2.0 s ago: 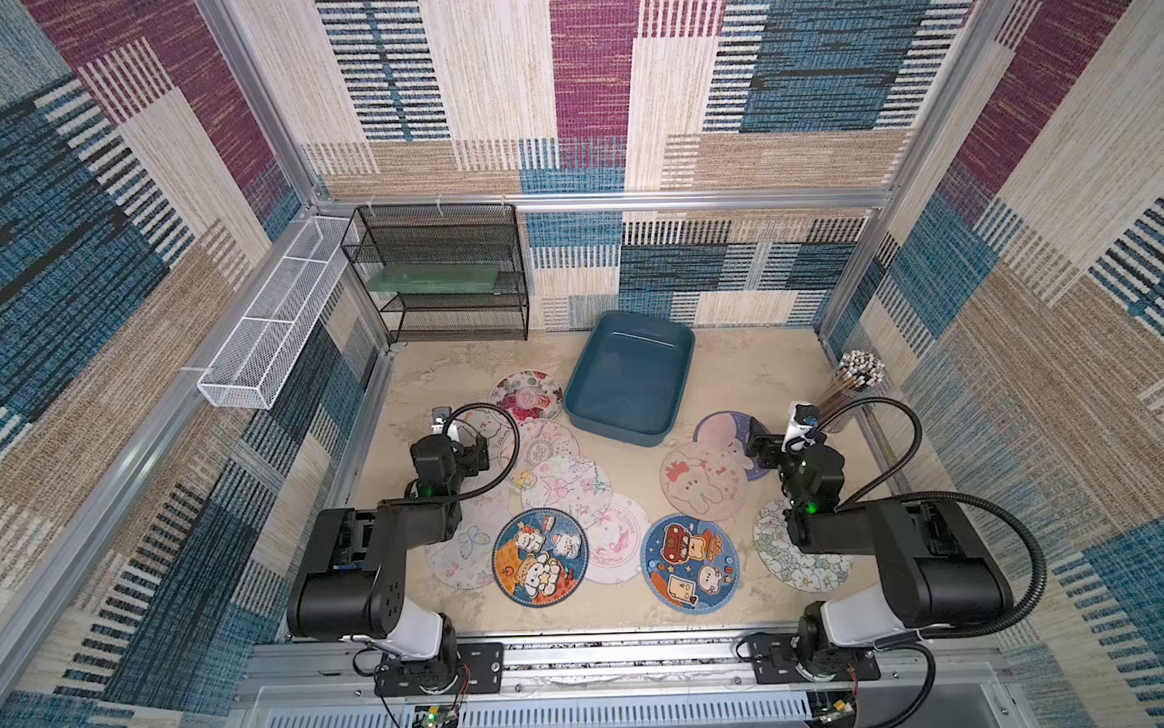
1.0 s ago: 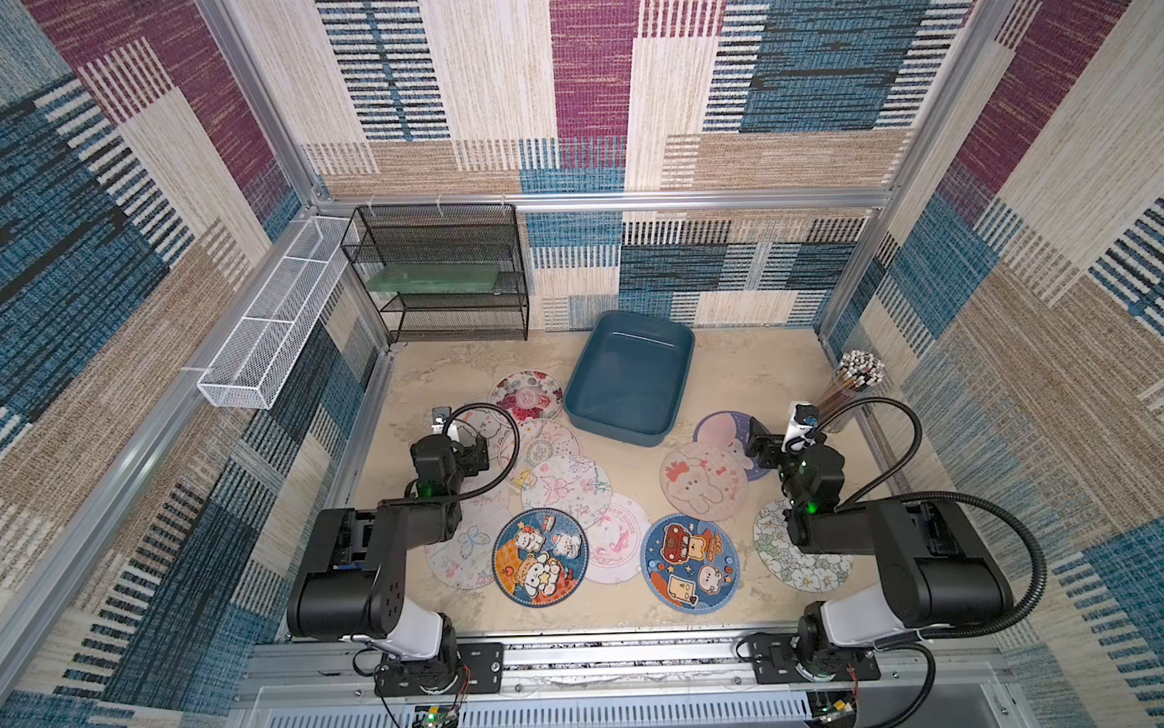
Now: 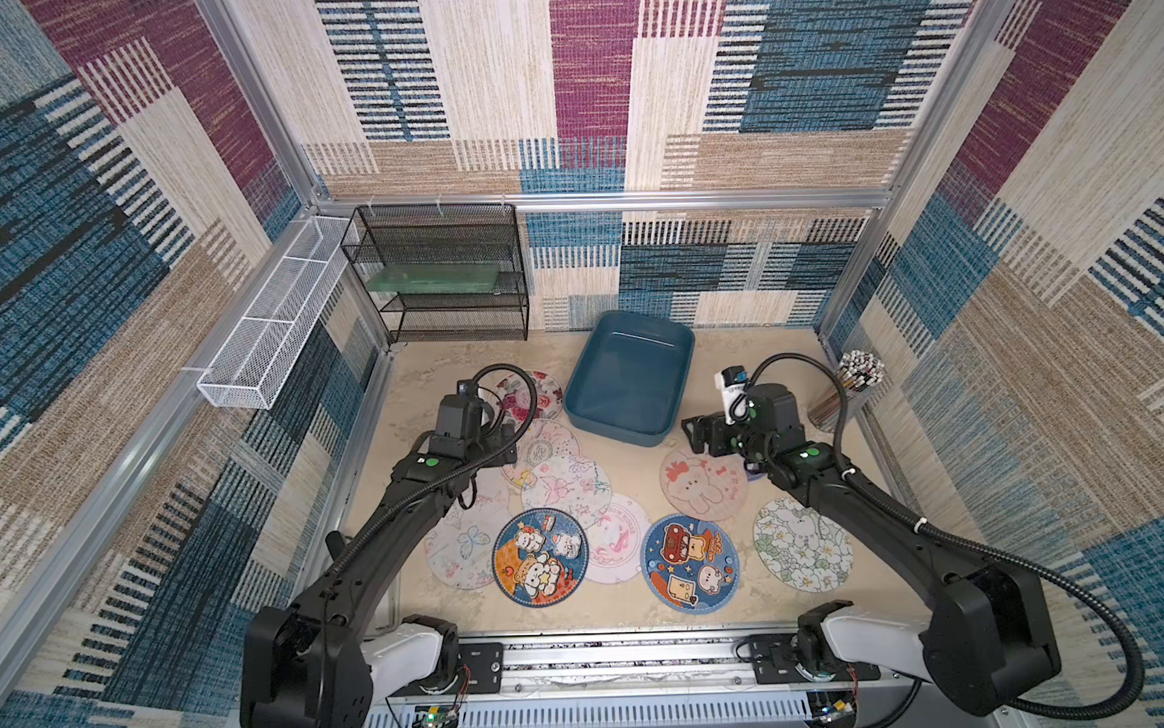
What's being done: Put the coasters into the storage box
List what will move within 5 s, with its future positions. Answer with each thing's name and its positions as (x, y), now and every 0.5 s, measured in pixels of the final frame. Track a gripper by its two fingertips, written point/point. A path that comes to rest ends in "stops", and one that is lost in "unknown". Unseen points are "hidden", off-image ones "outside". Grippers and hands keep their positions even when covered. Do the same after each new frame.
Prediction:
blue and orange cartoon animal coaster: (540, 557) (540, 557) (540, 557) (540, 557) (540, 557) (540, 557) (540, 557) (539, 556) (537, 555) (542, 527) (556, 458)
robot's left gripper: (464, 435)/(508, 432) (476, 548)/(510, 531) (482, 587)/(513, 567) (489, 582)/(512, 565) (491, 584)/(513, 566) (495, 594)/(518, 576) (499, 589)/(521, 571) (500, 590)/(521, 573) (500, 590)/(522, 573) (500, 590)/(522, 573) (490, 563)/(523, 539)
robot's right gripper: (685, 421)/(724, 415) (578, 504)/(608, 490) (561, 525)/(590, 513) (566, 530)/(594, 521) (566, 538)/(591, 529) (569, 544)/(594, 533) (566, 545)/(589, 534) (560, 553)/(582, 538) (559, 554)/(576, 544) (566, 551)/(570, 548) (571, 478)/(573, 477)

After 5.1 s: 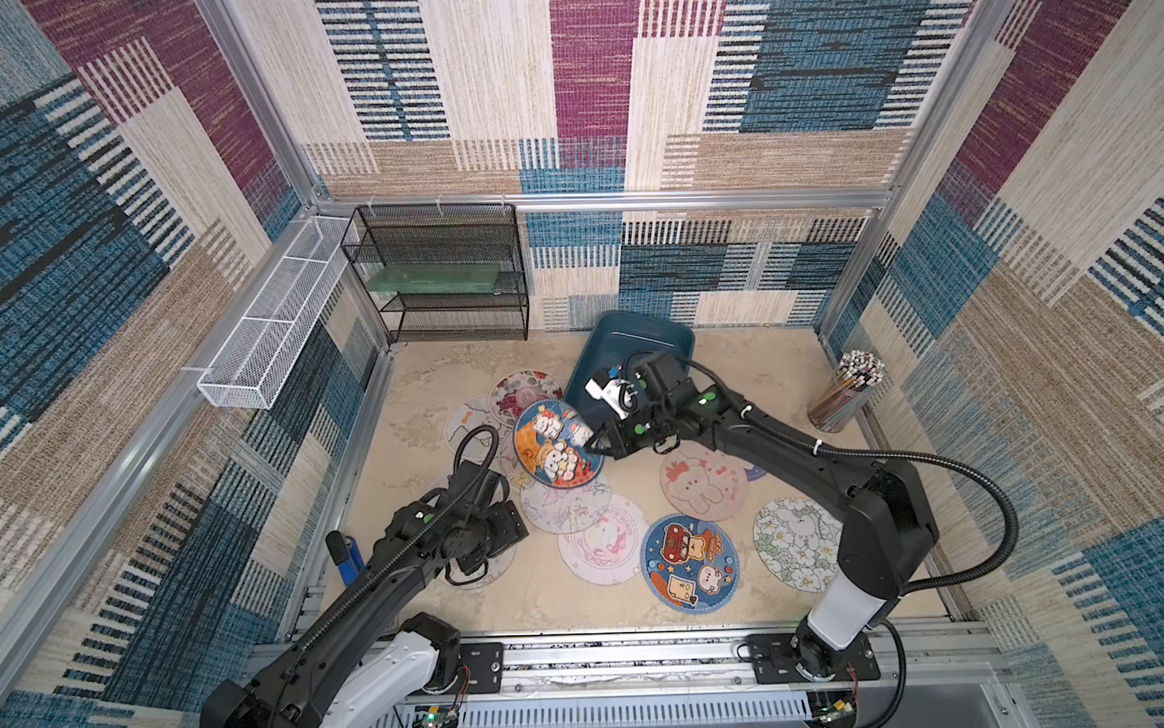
blue and orange cartoon animal coaster: (558, 444) (609, 389) (626, 388) (638, 397) stops
robot's left gripper: (489, 552)/(524, 528) (500, 517)/(537, 496) (503, 513)/(540, 493) (503, 514)/(541, 494) (517, 522)/(553, 505) (567, 538)/(604, 530) (621, 558)/(655, 555) (644, 534)/(677, 535) (643, 533)/(671, 536) (643, 542)/(668, 545) (642, 543)/(665, 546)
robot's right gripper: (585, 451)/(587, 450) (642, 372)/(644, 372) (647, 387)/(649, 387) (649, 377)/(681, 377) (661, 384)/(696, 383) (691, 491)/(729, 499) (710, 526)/(746, 541) (714, 560)/(750, 577) (711, 569)/(745, 588) (705, 564)/(737, 583) (700, 562)/(729, 579)

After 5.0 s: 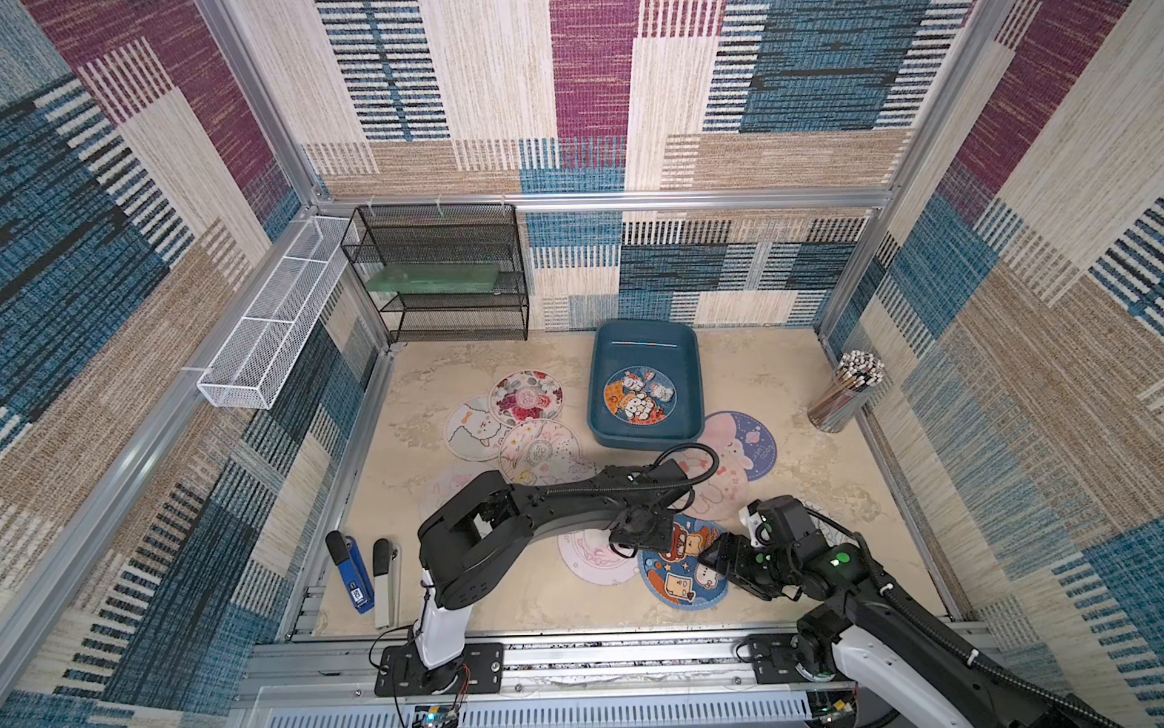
blue cartoon toast coaster: (686, 561) (684, 561) (693, 547) (698, 461) (665, 392) (646, 381) (642, 394) stops
robot's left gripper: (642, 543)/(665, 546) (642, 544)/(664, 547) (643, 543)/(666, 545) (604, 488)/(640, 481) (555, 503)/(591, 491) (547, 501)/(581, 489) (545, 502)/(580, 490) (536, 505)/(570, 493) (521, 512)/(552, 500) stops
robot's right gripper: (700, 562)/(729, 579) (705, 562)/(722, 573) (714, 550)/(717, 552) (713, 461)/(717, 462) (674, 368)/(677, 370) (651, 382)/(656, 385) (651, 371)/(678, 384) (628, 399)/(662, 406) (594, 479)/(626, 473) (590, 494)/(621, 485) (584, 490)/(613, 482)

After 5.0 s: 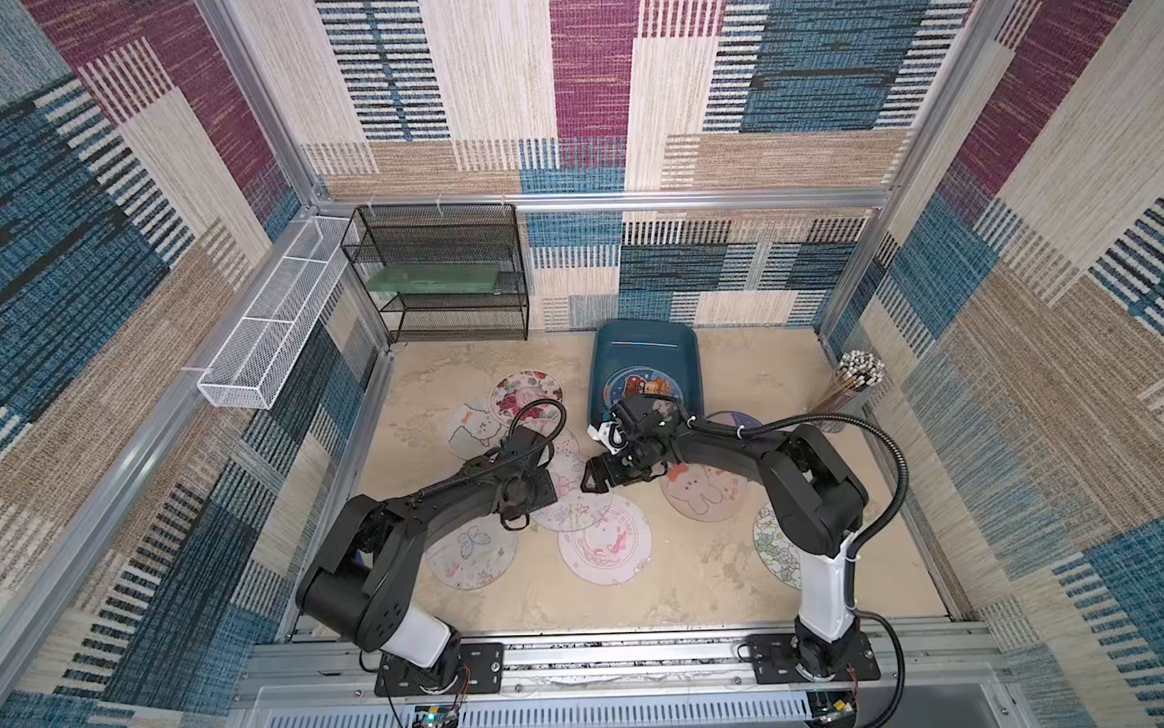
white pastel floral coaster: (566, 491) (566, 484) (573, 486) (603, 426) (628, 379) (632, 381) (645, 394) stops
robot's left gripper: (527, 507)/(551, 496) (530, 505)/(553, 495) (531, 503)/(553, 493) (522, 513)/(552, 500) (523, 508)/(554, 493) (523, 505)/(555, 491) (522, 508)/(554, 493) (521, 510)/(553, 495) (540, 524)/(571, 513) (549, 539)/(578, 530) (555, 540)/(582, 532)
robot's right gripper: (584, 490)/(613, 482) (575, 490)/(599, 482) (592, 488)/(598, 487) (592, 446)/(596, 445) (638, 378)/(642, 378) (643, 383)/(647, 383) (654, 394)/(673, 397) (659, 378)/(691, 382) (633, 439)/(666, 438) (628, 523)/(658, 519) (631, 542)/(660, 538)

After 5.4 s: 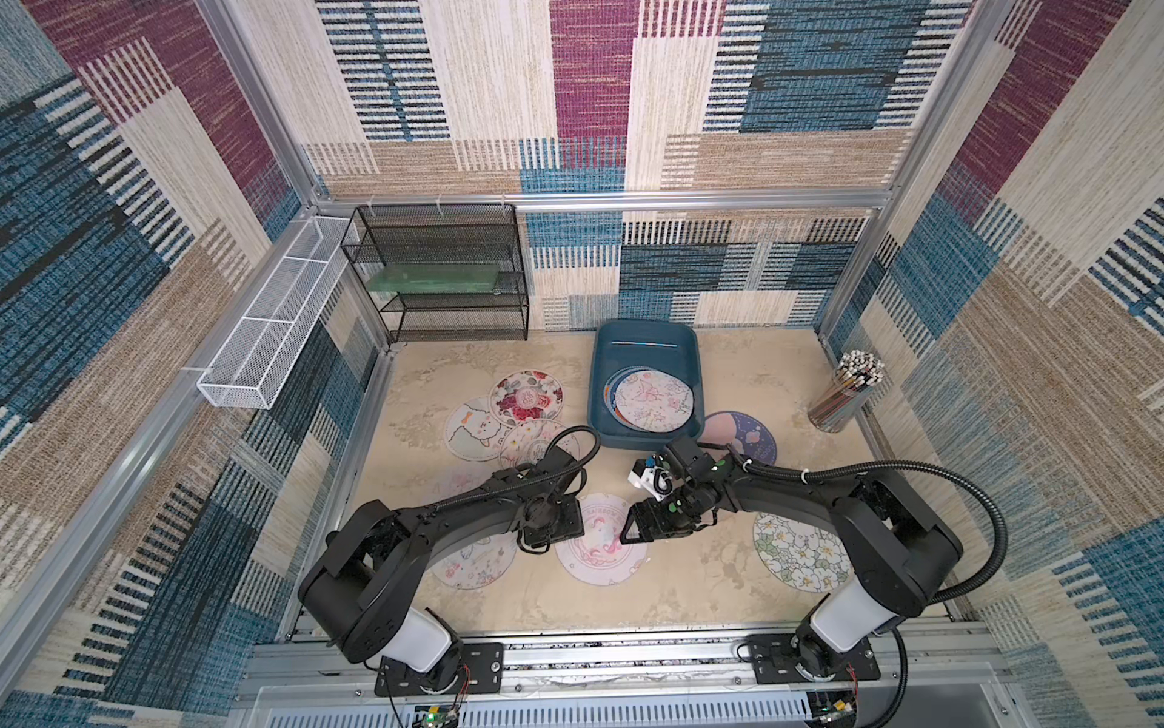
light pink ring-patterned coaster: (602, 539) (600, 539) (600, 539) (593, 541) (592, 542) (599, 520) (618, 463) (632, 423) (637, 407) stops
robot's left gripper: (555, 541)/(581, 534) (555, 541)/(580, 535) (555, 541)/(580, 535) (555, 542)/(579, 536) (556, 542)/(575, 537) (571, 539)/(574, 539) (590, 482)/(591, 482) (646, 393)/(647, 393) (642, 386)/(650, 384) (612, 394)/(646, 387) (602, 384)/(644, 375)
robot's right gripper: (623, 542)/(650, 538) (619, 541)/(648, 537) (623, 529)/(654, 526) (613, 535)/(638, 531) (601, 533)/(626, 529) (607, 527)/(634, 523) (644, 525)/(675, 526) (657, 527)/(687, 530) stops

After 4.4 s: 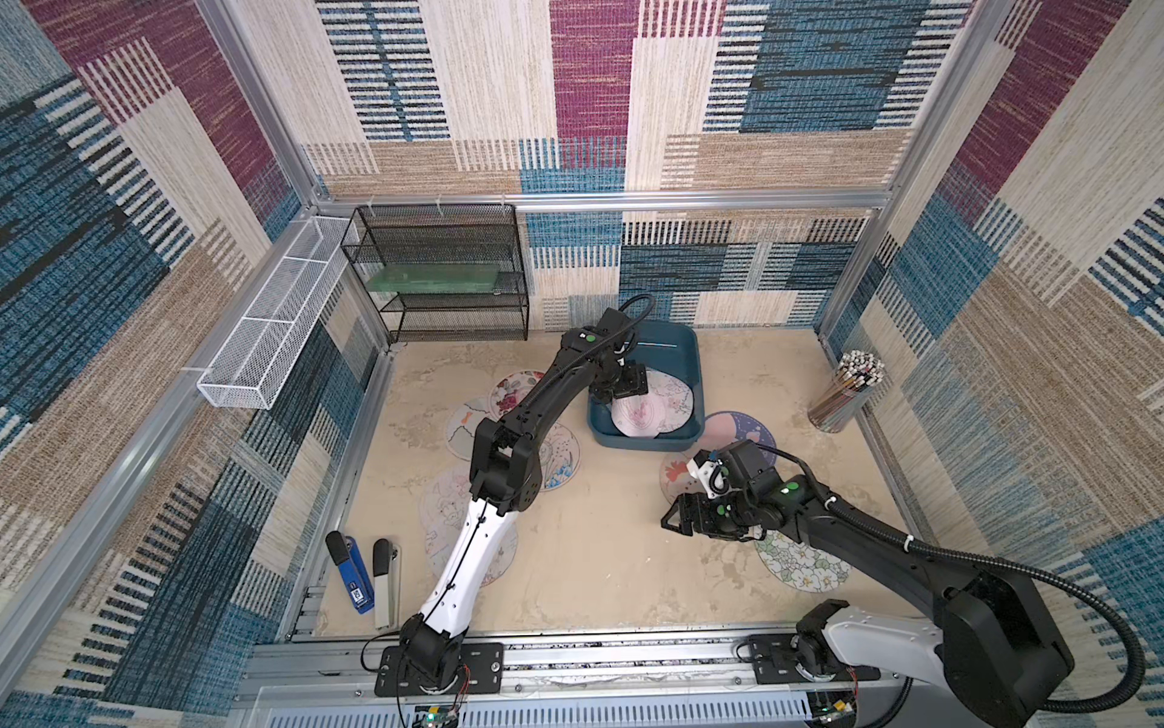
robot's left gripper: (617, 398)/(648, 391) (604, 384)/(645, 376) (585, 389)/(630, 381) (508, 466)/(550, 452) (452, 537)/(490, 512) (472, 556)/(503, 530) (487, 561)/(523, 544) (531, 564)/(568, 553) (515, 526)/(555, 504) (440, 549)/(480, 514) (440, 560)/(477, 523)
robot's right gripper: (663, 524)/(693, 528) (660, 520)/(691, 524) (669, 494)/(702, 499) (630, 506)/(661, 502) (620, 505)/(650, 499) (628, 497)/(656, 491) (636, 492)/(664, 487) (640, 492)/(667, 487) (643, 491)/(669, 487) (640, 490)/(665, 486) (638, 485)/(662, 481)

